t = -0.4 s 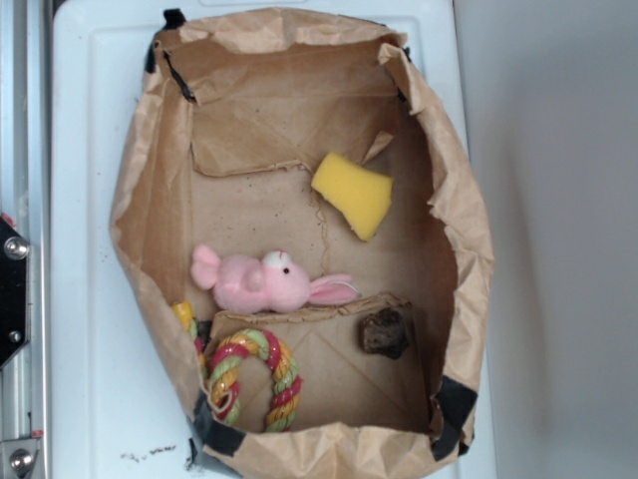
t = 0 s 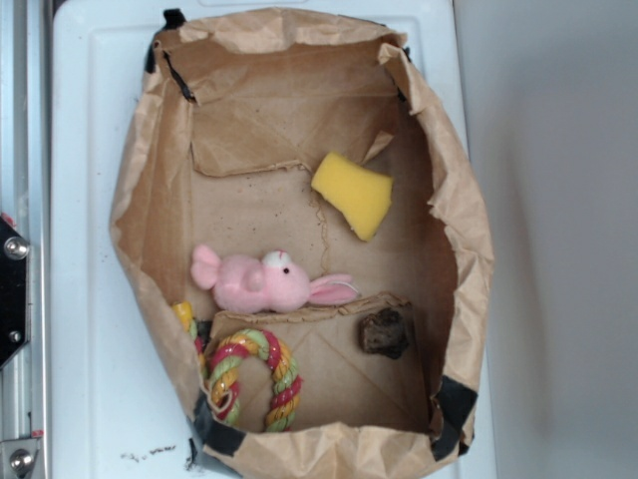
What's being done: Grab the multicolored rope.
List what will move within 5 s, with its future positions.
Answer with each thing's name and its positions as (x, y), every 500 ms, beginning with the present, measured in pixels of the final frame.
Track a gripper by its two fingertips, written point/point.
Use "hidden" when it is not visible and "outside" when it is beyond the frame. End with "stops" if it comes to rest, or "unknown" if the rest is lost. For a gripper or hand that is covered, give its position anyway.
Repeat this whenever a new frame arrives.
black robot gripper: outside outside (334, 271)/(413, 249) (315, 292)/(394, 268) (283, 326)/(363, 299) (251, 361)/(332, 331) (229, 379)/(308, 347) (227, 373)/(295, 342) (234, 367)/(283, 343) (242, 360)/(271, 345) (240, 358)/(267, 344)

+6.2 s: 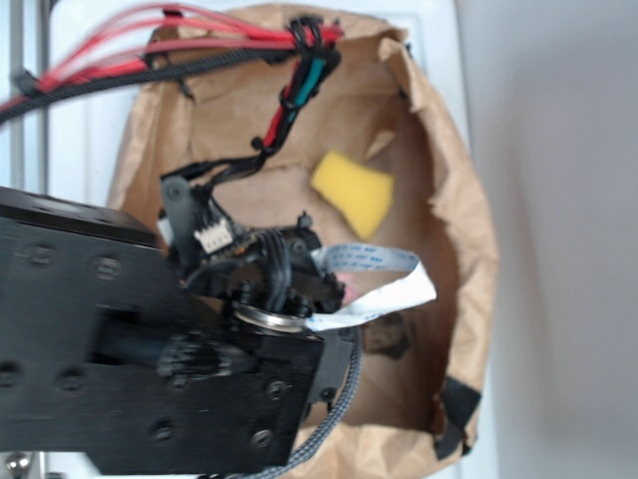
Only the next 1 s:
black robot gripper: (231, 353)/(259, 339) (228, 281)/(257, 268) (225, 237)/(255, 226)

